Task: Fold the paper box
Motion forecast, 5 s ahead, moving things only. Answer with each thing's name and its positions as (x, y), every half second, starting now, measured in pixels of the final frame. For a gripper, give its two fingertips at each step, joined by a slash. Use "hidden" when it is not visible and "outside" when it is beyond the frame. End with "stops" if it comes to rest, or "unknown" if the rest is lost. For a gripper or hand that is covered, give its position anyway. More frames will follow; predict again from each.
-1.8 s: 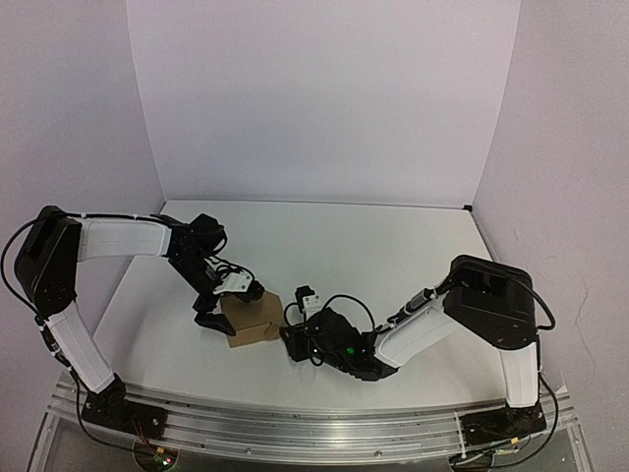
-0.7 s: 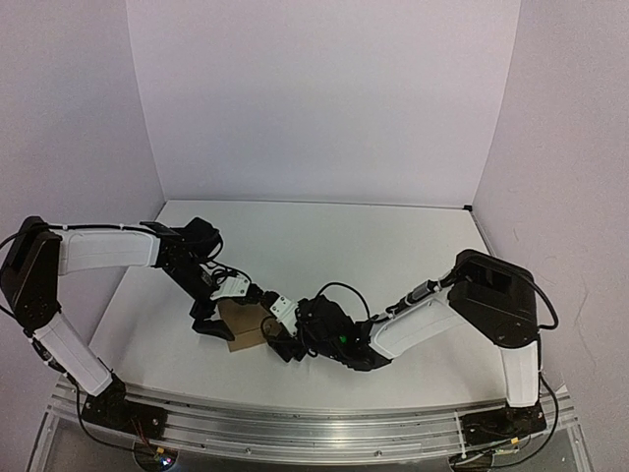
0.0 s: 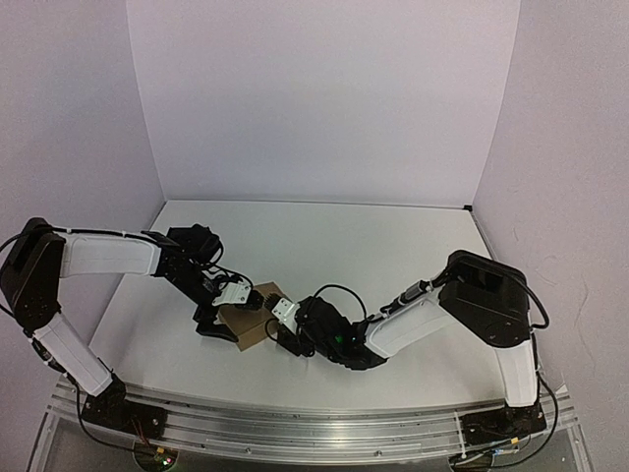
robot's right gripper: (281, 330)/(300, 304) (293, 327)/(315, 299) (306, 316)/(323, 302) (300, 315)/(309, 314) (295, 323)/(303, 319) (293, 319)/(301, 313) (290, 316)/(298, 310) (281, 329)/(294, 317) (285, 314)/(297, 304) (285, 322)/(294, 314) (292, 339)/(304, 324)

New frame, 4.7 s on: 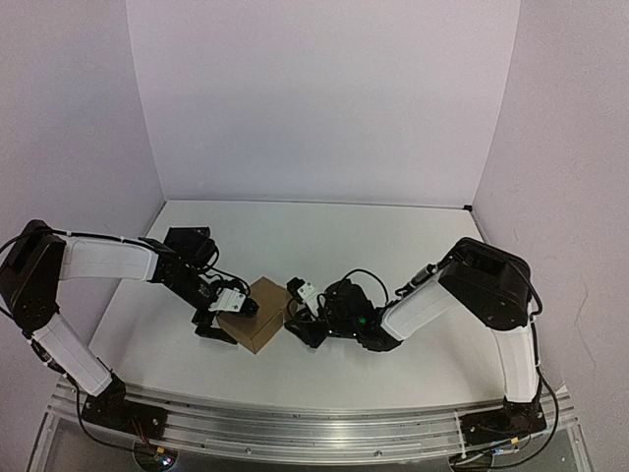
robot's left gripper: (250, 309)/(235, 343) (250, 309)/(235, 343) (250, 309)/(236, 343) (250, 309)/(236, 343) (250, 309)/(236, 343) (250, 309)/(236, 343) (250, 311)/(233, 345) (248, 309)/(232, 343) (250, 308)/(233, 345) (225, 287)/(215, 319) (210, 318)/(209, 338)
robot's right gripper: (286, 325)/(295, 317) (298, 335)/(307, 325) (295, 324)/(295, 324) (288, 319)/(288, 319) (288, 313)/(288, 313) (303, 318)/(304, 318) (292, 277)/(292, 276) (268, 321)/(268, 321) (277, 330)/(278, 330) (293, 317)/(293, 317) (277, 297)/(278, 296)

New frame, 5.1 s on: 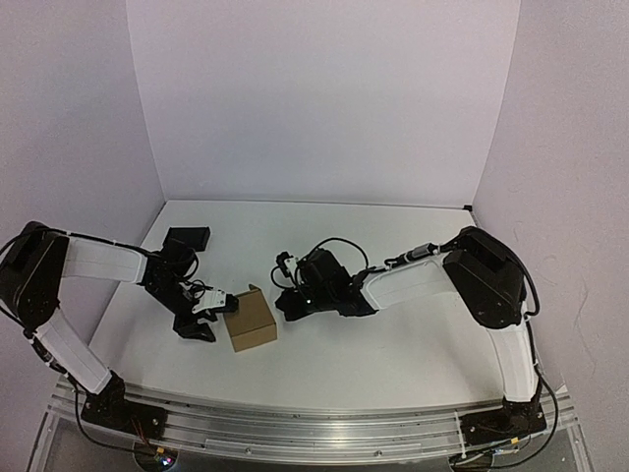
brown cardboard box: (250, 320) (253, 324) (258, 331) (258, 332) (258, 332) (253, 329) (255, 322) (258, 316) stops
robot's left gripper: (215, 319)/(213, 339) (242, 279)/(242, 305) (232, 260)/(224, 294) (247, 294)/(227, 332) (251, 297)/(233, 334) (250, 272)/(248, 299) (229, 273)/(220, 312) (222, 262)/(210, 309) (234, 275)/(227, 308) (236, 274)/(232, 299) (237, 273)/(234, 296)
robot's right gripper: (277, 305)/(278, 305) (249, 360)/(250, 360) (279, 335)/(298, 320) (284, 363)/(297, 348) (278, 358)/(290, 342) (273, 353)/(279, 348) (264, 345)/(266, 344) (254, 304)/(255, 306) (257, 306)/(258, 307) (261, 306)/(262, 307) (259, 296)/(259, 297)

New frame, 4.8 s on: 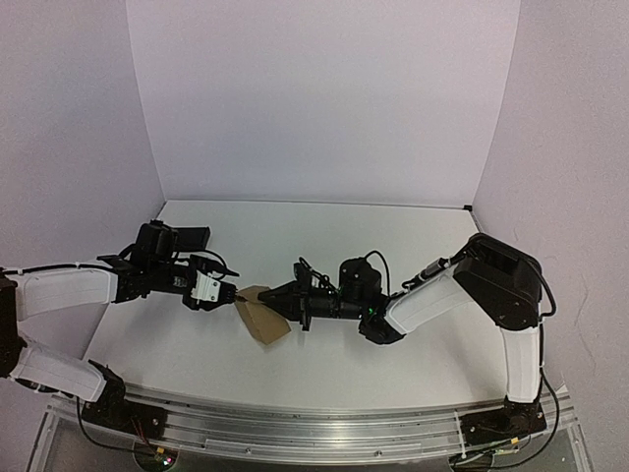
brown cardboard box: (262, 315) (261, 314) (261, 304) (261, 294) (261, 285) (264, 286) (268, 286) (270, 289) (269, 296) (268, 303) (259, 317)
robot's left gripper: (236, 275)/(232, 298) (240, 277)/(238, 295) (242, 279)/(243, 285) (242, 276)/(242, 277) (243, 260)/(243, 261) (244, 261)/(244, 261) (246, 260)/(246, 261) (247, 272)/(247, 272) (249, 265)/(249, 265) (244, 268)/(244, 269) (238, 299)/(237, 299)
robot's right gripper: (260, 298)/(260, 299) (258, 294)/(258, 295) (259, 289)/(259, 290) (270, 307)/(273, 322) (257, 312)/(280, 306) (266, 310)/(297, 283) (260, 300)/(288, 273) (276, 315)/(301, 290) (272, 333)/(294, 311) (294, 346)/(316, 329) (290, 318)/(310, 303)

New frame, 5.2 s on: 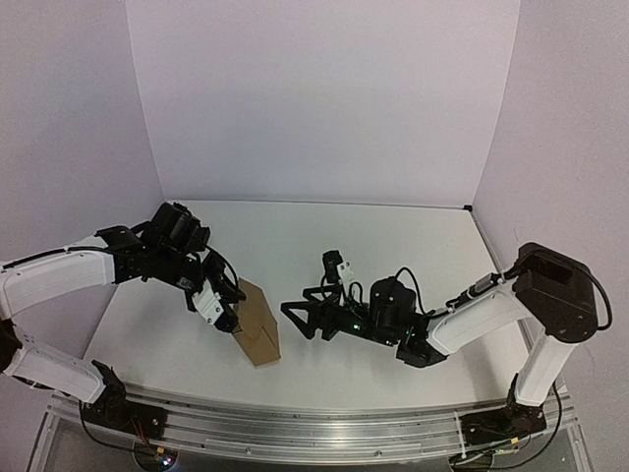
brown cardboard box: (255, 323) (258, 337) (258, 337) (258, 337) (259, 337) (260, 336) (257, 334) stops
robot's left gripper: (244, 298)/(244, 299) (261, 290)/(244, 317) (239, 260)/(230, 295) (239, 297)/(230, 337) (243, 313)/(230, 350) (247, 323)/(231, 359) (247, 326)/(231, 362) (247, 327)/(230, 363) (247, 327)/(230, 363) (246, 326)/(230, 362) (242, 328)/(225, 365)
robot's right gripper: (283, 307)/(304, 293) (290, 307)/(313, 299) (272, 346)/(293, 304) (266, 357)/(262, 306) (259, 356)/(246, 308) (258, 346)/(249, 298) (256, 343)/(248, 301) (257, 336)/(253, 299) (255, 339)/(251, 304) (254, 345)/(250, 309) (224, 336)/(228, 290)

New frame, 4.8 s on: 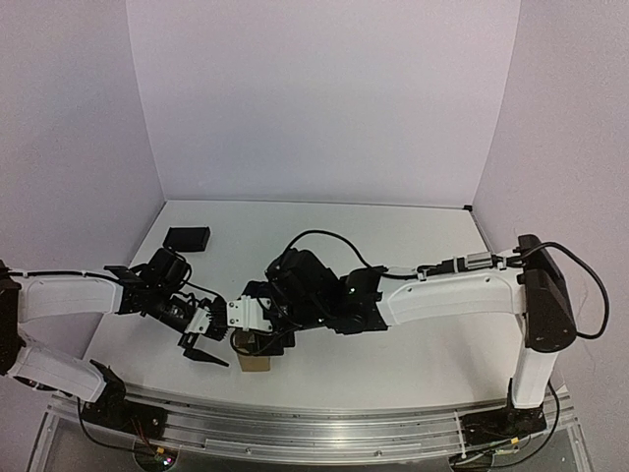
brown cardboard box: (254, 334) (252, 335) (252, 335) (258, 334) (263, 332) (266, 332) (266, 332) (263, 330) (263, 333) (258, 332) (256, 333)
robot's left gripper: (244, 327)/(228, 363) (241, 317)/(227, 356) (229, 320)/(224, 340) (238, 331)/(232, 350) (243, 329)/(238, 349) (243, 323)/(238, 344) (249, 273)/(252, 297) (252, 294)/(261, 304) (252, 307)/(258, 312) (246, 307)/(249, 312) (247, 301)/(245, 312)
robot's right gripper: (242, 346)/(239, 304) (247, 287)/(261, 266) (283, 275)/(283, 275) (257, 303)/(257, 303) (255, 311)/(255, 311) (258, 312)/(259, 311) (288, 309)/(320, 318) (276, 337)/(305, 355) (268, 332)/(290, 348) (264, 333)/(283, 342) (258, 330)/(276, 322)

